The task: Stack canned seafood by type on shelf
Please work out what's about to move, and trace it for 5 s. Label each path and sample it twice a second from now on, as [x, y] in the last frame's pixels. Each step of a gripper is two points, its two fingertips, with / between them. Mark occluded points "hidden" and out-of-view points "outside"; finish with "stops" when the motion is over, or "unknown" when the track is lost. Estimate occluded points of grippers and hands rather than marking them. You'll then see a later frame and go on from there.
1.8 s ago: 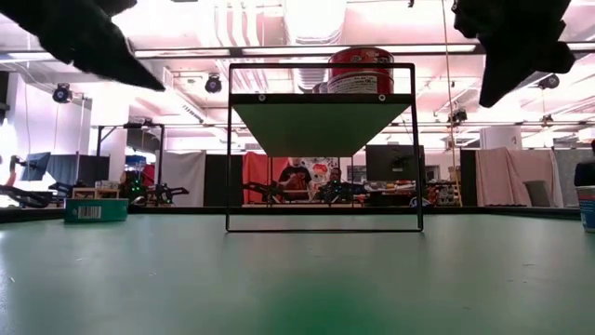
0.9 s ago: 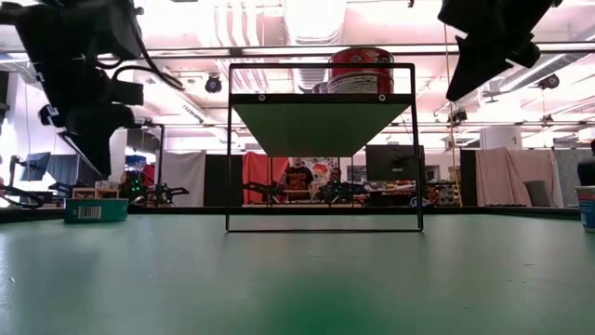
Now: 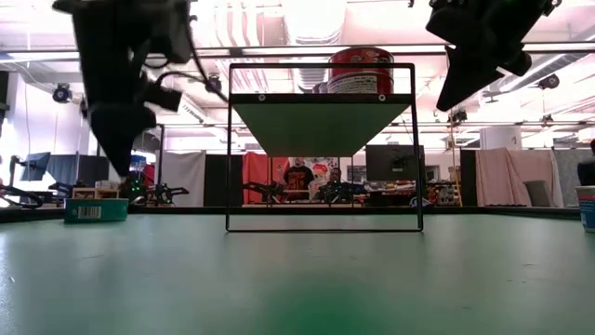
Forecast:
flat teal seafood can: [96, 210] [96, 210] [96, 210] [98, 211] [99, 212] [76, 215] [58, 217] [63, 217] [60, 218] [54, 221] [51, 222]
robot's left gripper: [121, 178]/[121, 178] [99, 180]/[99, 180] [90, 199]/[90, 199] [85, 205]/[85, 205] [89, 205]/[89, 205] [63, 198]/[63, 198] [67, 179]/[67, 179] [60, 198]/[60, 198] [63, 205]/[63, 205] [53, 200]/[53, 200] [74, 169]/[74, 169]
robot's right gripper: [442, 110]/[442, 110] [440, 109]/[440, 109] [440, 108]/[440, 108] [440, 108]/[440, 109] [440, 109]/[440, 109] [440, 109]/[440, 109] [432, 88]/[432, 88] [413, 45]/[413, 45] [409, 32]/[409, 32] [412, 28]/[412, 28] outside

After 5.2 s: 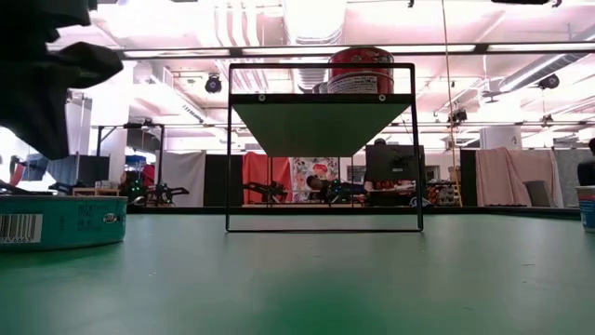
flat teal seafood can: [51, 222] [51, 222] [51, 222] [53, 222] [55, 222] [56, 221] [52, 217] [49, 212] [46, 208] [41, 194] [35, 181]
robot's left gripper: [57, 158]/[57, 158] outside outside [5, 187]/[5, 187] [9, 201]/[9, 201] [1, 214]/[1, 214] outside outside outside outside outside
robot's right gripper: outside outside [282, 51]/[283, 52] [211, 135]/[212, 135] [178, 152]/[178, 152] [150, 168]/[167, 186] [135, 162]/[181, 211] [111, 166]/[173, 221] [52, 161]/[122, 218] [30, 146]/[95, 192] [37, 136]/[76, 164]

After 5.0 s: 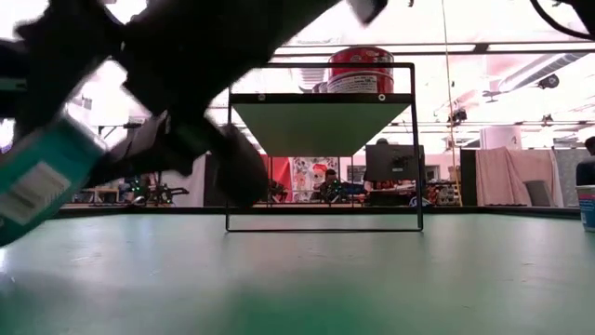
flat teal seafood can: [35, 181] [133, 7] [271, 1] [285, 45] [291, 64] [286, 59] [296, 56] [316, 57] [356, 34] hidden hidden
robot's left gripper: outside outside [105, 78]/[105, 78] [151, 48]/[151, 48] [203, 35]/[203, 35] [241, 47]/[241, 47] [244, 55]/[244, 55] [226, 68]/[226, 68] [214, 84]/[214, 84] stops
robot's right gripper: [37, 136]/[76, 164] outside/[188, 8] outside [292, 30]/[296, 44] [295, 50]/[299, 64] [289, 52]/[296, 66] [298, 43]/[303, 57] [319, 47]/[324, 60] [356, 24]/[360, 37] [380, 61]/[384, 73] [375, 80]/[378, 92]

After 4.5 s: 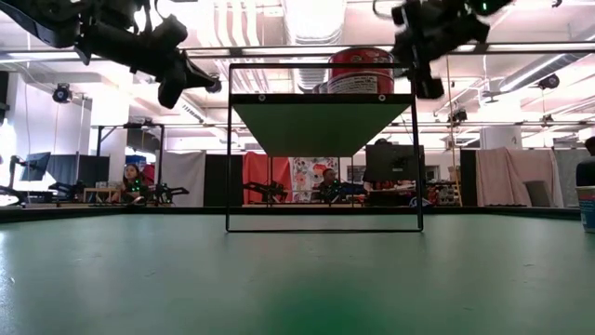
robot's right gripper: [380, 61]/[384, 73] [375, 80]/[378, 92] [372, 90]/[376, 103] [364, 89]/[368, 101] [361, 91]/[366, 103] [360, 90]/[365, 103] [359, 90]/[365, 104] [357, 88]/[365, 108] [353, 83]/[362, 105] [356, 81]/[368, 101] [363, 88]/[377, 106]

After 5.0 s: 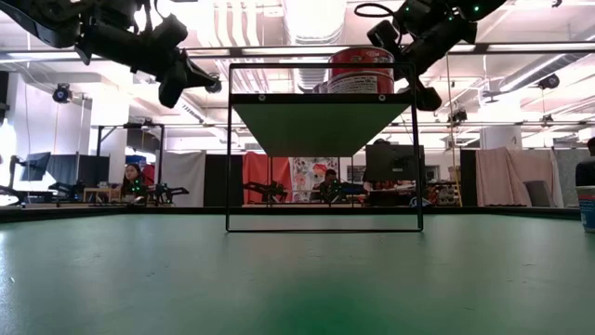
robot's left gripper: [214, 82]/[214, 82] [214, 82]/[214, 82] [214, 82]/[214, 82] [214, 83]/[214, 83] [213, 85]/[213, 85] [213, 85]/[213, 85] [213, 85]/[213, 85] [213, 85]/[213, 85] [213, 85]/[213, 85] [223, 76]/[223, 76] [224, 49]/[224, 49]
robot's right gripper: [363, 88]/[377, 106] [362, 88]/[376, 107] [366, 95]/[373, 104] [362, 91]/[369, 100] [359, 88]/[366, 98] [359, 89]/[367, 99] [355, 94]/[366, 109] [354, 87]/[369, 109] [376, 60]/[387, 78] [388, 51]/[395, 63] [404, 28]/[408, 38]

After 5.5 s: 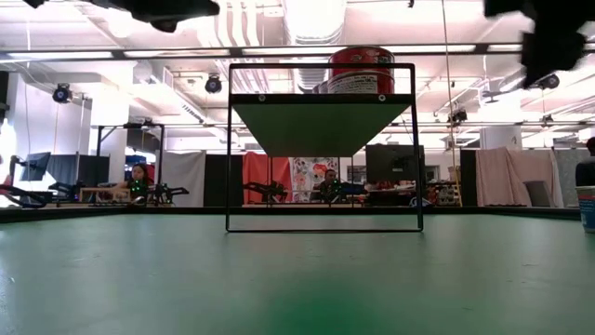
blue can with red stripe: [592, 209] [592, 209] [592, 209] [592, 209] [589, 211] [587, 212] [587, 212] [587, 212] [580, 214] [568, 218] [563, 220]
robot's left gripper: [218, 10]/[218, 10] [232, 2]/[232, 2] outside outside outside outside outside outside outside outside [301, 18]/[301, 18]
robot's right gripper: [523, 74]/[522, 84] outside outside outside outside [568, 140]/[568, 140] outside outside outside [554, 150]/[554, 150] [593, 134]/[593, 134]

